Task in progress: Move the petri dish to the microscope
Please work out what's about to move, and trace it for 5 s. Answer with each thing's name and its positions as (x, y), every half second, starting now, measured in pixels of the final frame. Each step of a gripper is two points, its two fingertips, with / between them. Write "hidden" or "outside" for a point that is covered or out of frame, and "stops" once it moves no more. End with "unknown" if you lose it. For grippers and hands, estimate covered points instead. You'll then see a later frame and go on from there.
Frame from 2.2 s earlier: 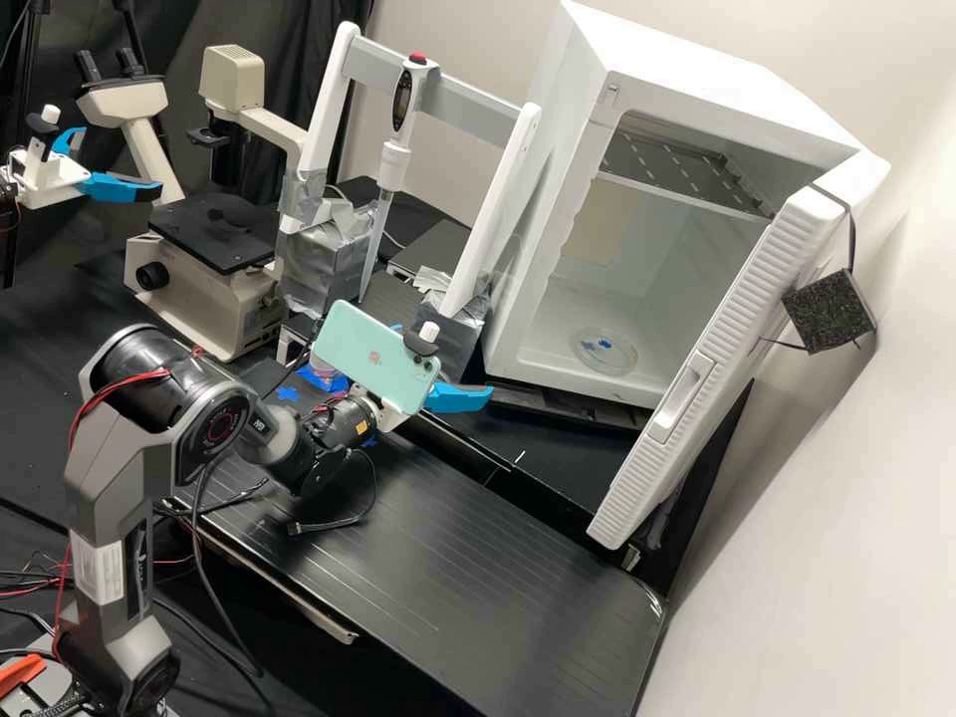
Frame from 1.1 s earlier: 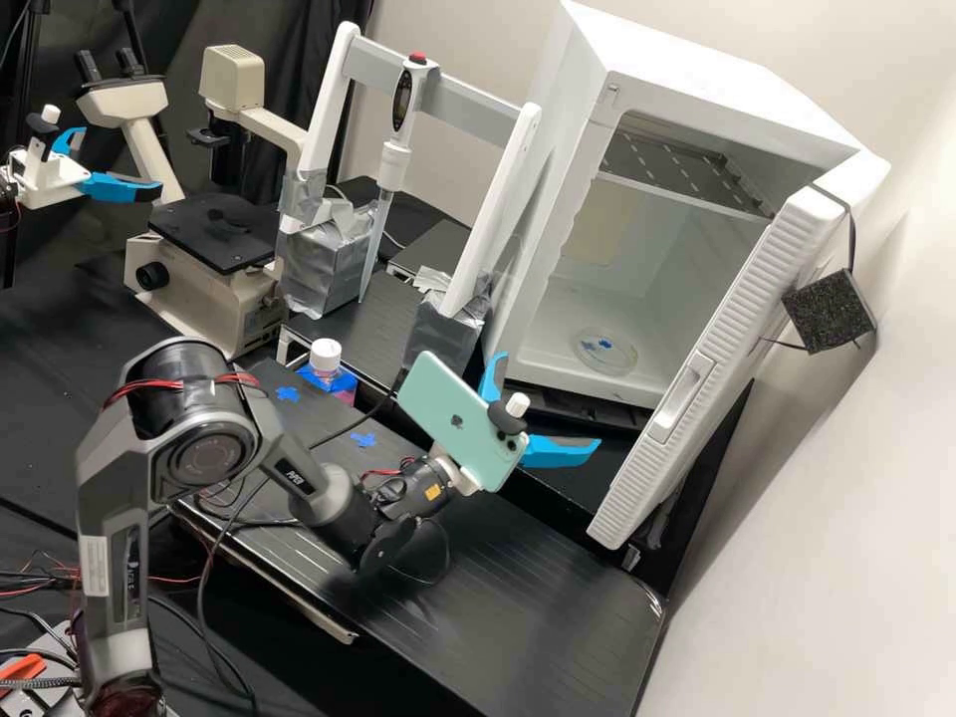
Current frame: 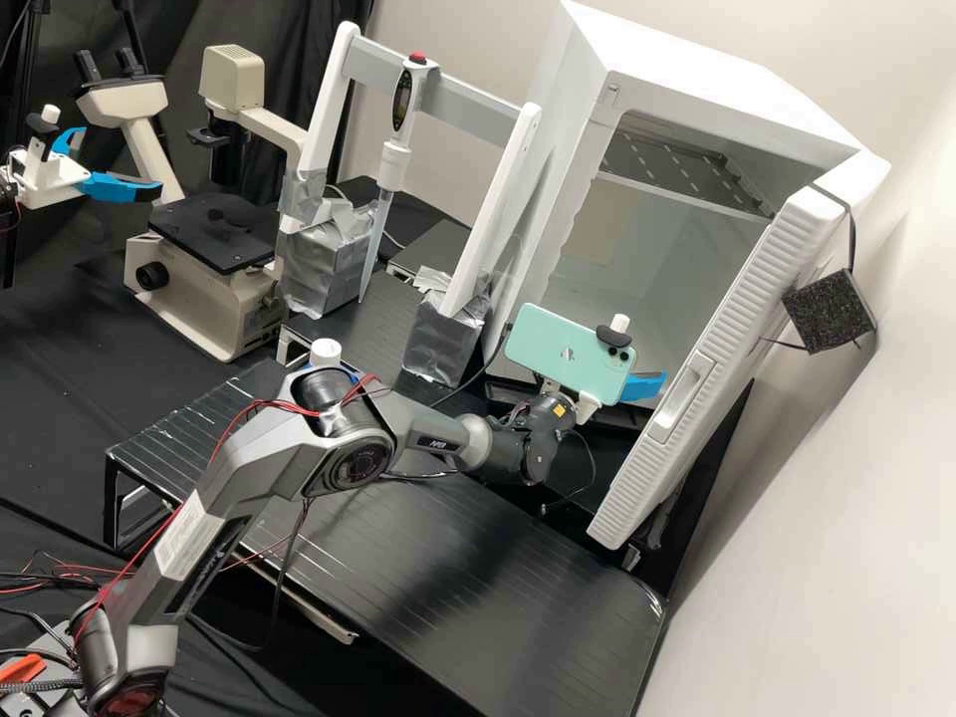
clear petri dish with blue mark: (605, 351) hidden (605, 351) (605, 351) (605, 351) (605, 351) (606, 352) (607, 353) (608, 354) (601, 367) (555, 370)
robot's right gripper: (663, 377)/(564, 325) (674, 368)/(575, 319) (667, 357)/(569, 309) (658, 370)/(564, 322) (647, 359)/(582, 326) (649, 359)/(584, 326) (650, 359)/(585, 326) (651, 359)/(585, 327) (657, 376)/(591, 341) (659, 391)/(590, 351) (609, 394)/(533, 351)

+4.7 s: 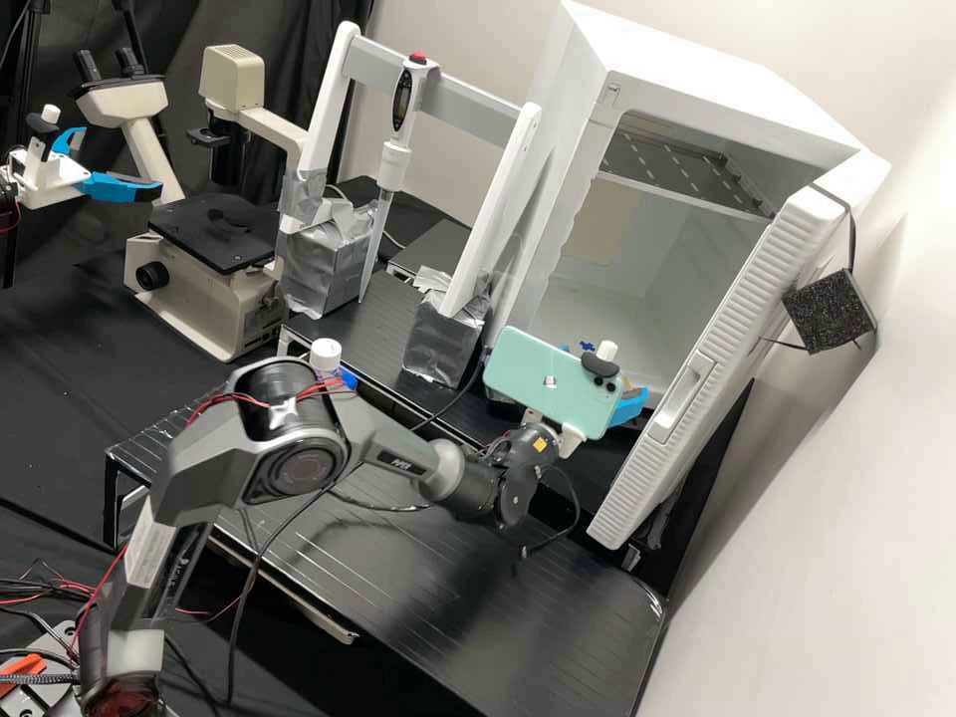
clear petri dish with blue mark: (593, 367) (530, 372) (416, 329) (276, 270) (215, 225) (195, 206) (193, 206) (192, 201) (194, 199) (193, 207) (195, 211)
robot's right gripper: (643, 392)/(572, 352) (580, 387)/(500, 346) (479, 346)/(394, 318) (321, 254)/(221, 249) (270, 212)/(173, 206) (245, 195)/(153, 189) (237, 207)/(152, 199) (236, 197)/(154, 187) (239, 200)/(161, 189) (237, 213)/(161, 202) (241, 213)/(166, 204)

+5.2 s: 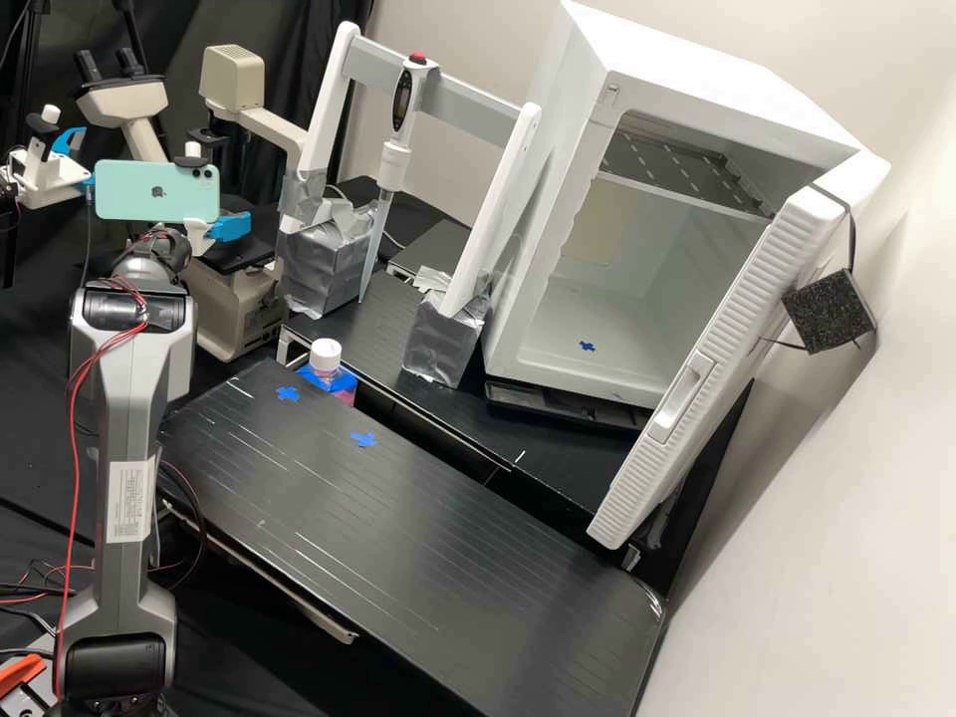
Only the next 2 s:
robot's right gripper: (245, 213)/(171, 205) (261, 220)/(155, 208) (266, 223)/(161, 208) (257, 221)/(143, 198) (283, 213)/(147, 172)

